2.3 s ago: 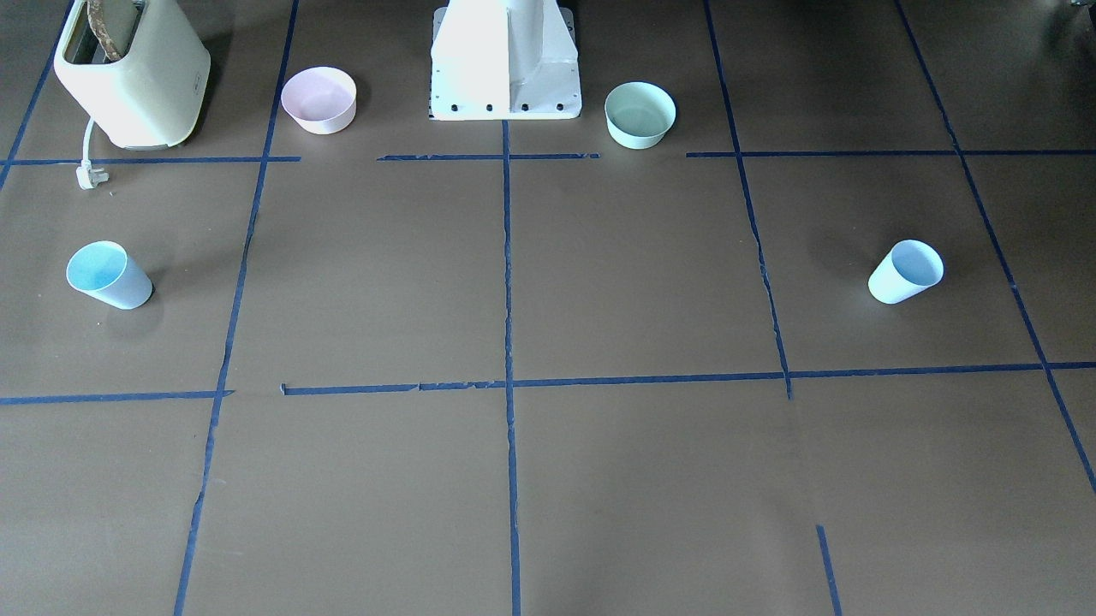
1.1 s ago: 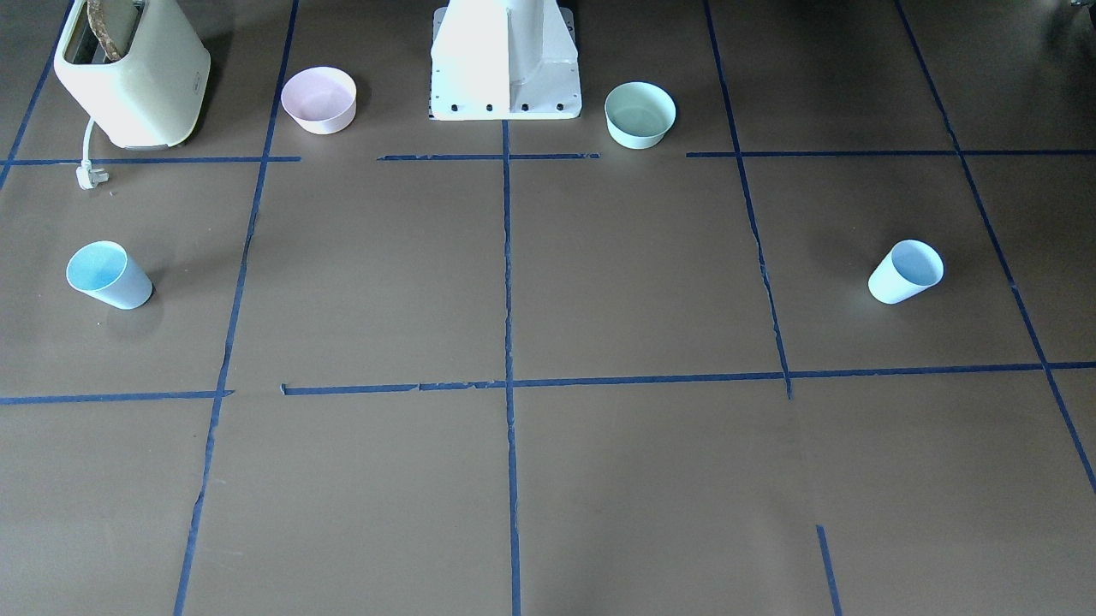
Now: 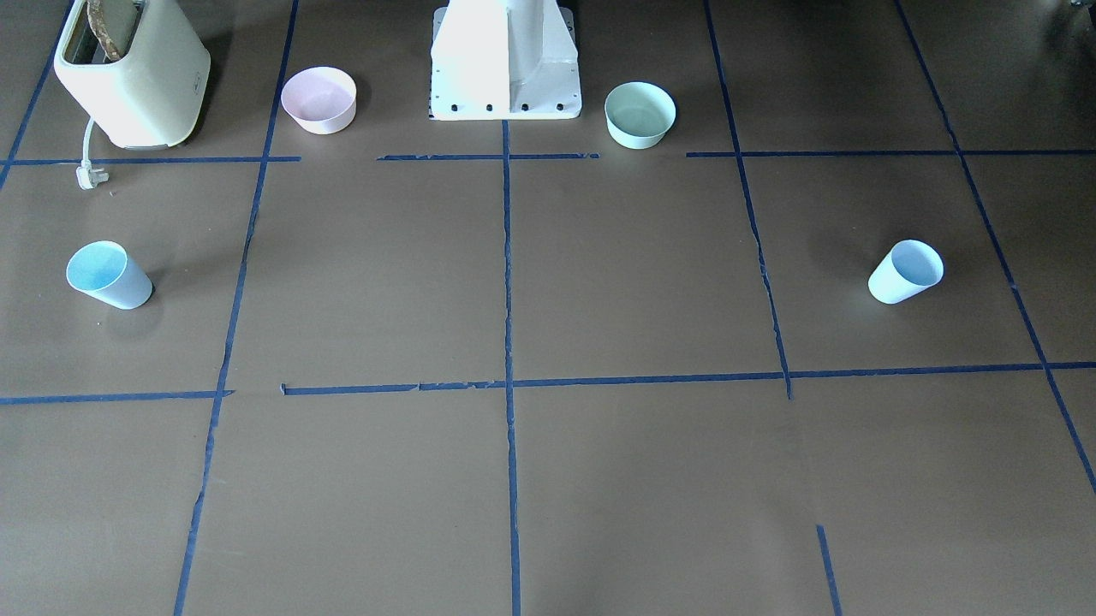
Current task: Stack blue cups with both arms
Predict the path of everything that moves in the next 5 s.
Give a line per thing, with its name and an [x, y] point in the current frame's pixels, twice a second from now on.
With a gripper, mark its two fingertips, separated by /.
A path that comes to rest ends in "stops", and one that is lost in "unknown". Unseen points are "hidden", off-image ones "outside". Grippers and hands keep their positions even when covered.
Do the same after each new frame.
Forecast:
pale blue cup: [904, 272] [904, 272] [904, 272] [904, 272] [904, 272] [904, 272] [904, 272] [904, 272] [894, 269] [879, 265] [821, 252]
robot's left gripper: outside outside outside outside outside [1066, 261]/[1010, 254] [983, 261]/[933, 255] [961, 267]/[909, 261] [941, 273]/[911, 271] [901, 268]/[900, 268] [856, 262]/[854, 262]
robot's right gripper: outside outside [60, 253]/outside [88, 253]/[26, 256] stops

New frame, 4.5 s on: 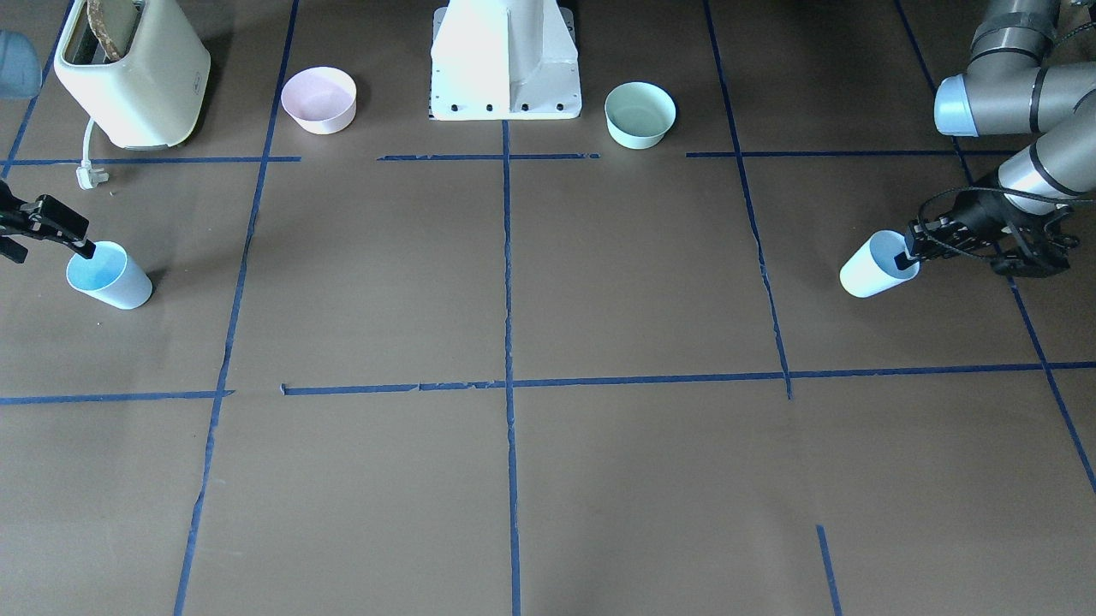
pale blue cup: [879, 265] [820, 252] [757, 240] [686, 231] [623, 229] [564, 232] [528, 246] [512, 254] stops
light blue cup: [108, 275] [108, 275] [108, 275] [108, 275] [107, 276] [106, 277] [99, 278] [99, 277] [104, 274] [110, 271] [227, 261]
robot's left gripper: [901, 268]/[899, 268] [855, 261]/[853, 261] [778, 244]/[776, 244] [703, 234]/[701, 234] [643, 230]/[641, 230] [586, 235]/[584, 235] [546, 244]/[543, 244] [534, 259]/[532, 259] [539, 256]/[523, 256] [569, 235]/[507, 232] [625, 212]/[562, 209]
robot's right gripper: [93, 253]/[30, 257] [90, 258]/[28, 260] [91, 271]/[30, 271] [108, 273]/[52, 274] [105, 276]/[88, 277] [94, 280]/[92, 281] [79, 286]/[77, 286] [82, 280]/[80, 280] [79, 279]/[76, 279] [82, 277]/[80, 277] [193, 267]/[191, 267]

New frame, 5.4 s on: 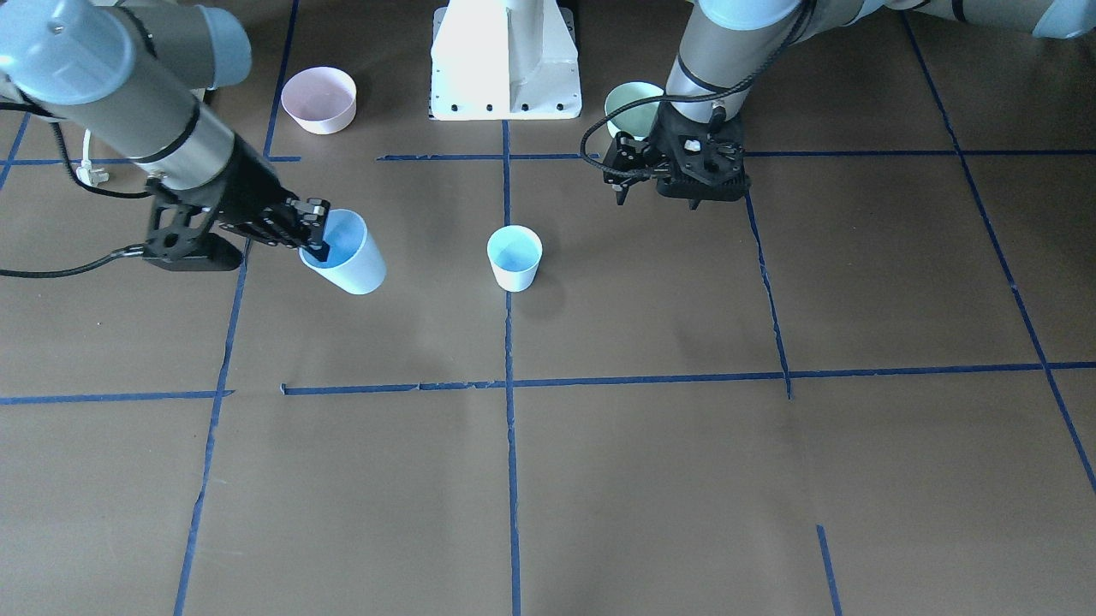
light blue cup: [344, 252] [421, 228] [482, 213] [503, 218] [507, 232] [512, 246] stops
robot's left gripper: [680, 208]/[614, 204] [776, 228]/[707, 222] [910, 247]/[834, 237] [1033, 252]/[950, 240] outside/[1040, 247] outside/[1075, 247] outside outside outside outside outside
robot's right gripper: [318, 256]/[316, 256] [405, 234]/[403, 234] [459, 213]/[456, 213] [481, 218]/[479, 218] [490, 222]/[488, 222] [501, 222]/[483, 222] [507, 228]/[446, 228] [354, 267]/[279, 273] [116, 296]/[29, 313] outside outside

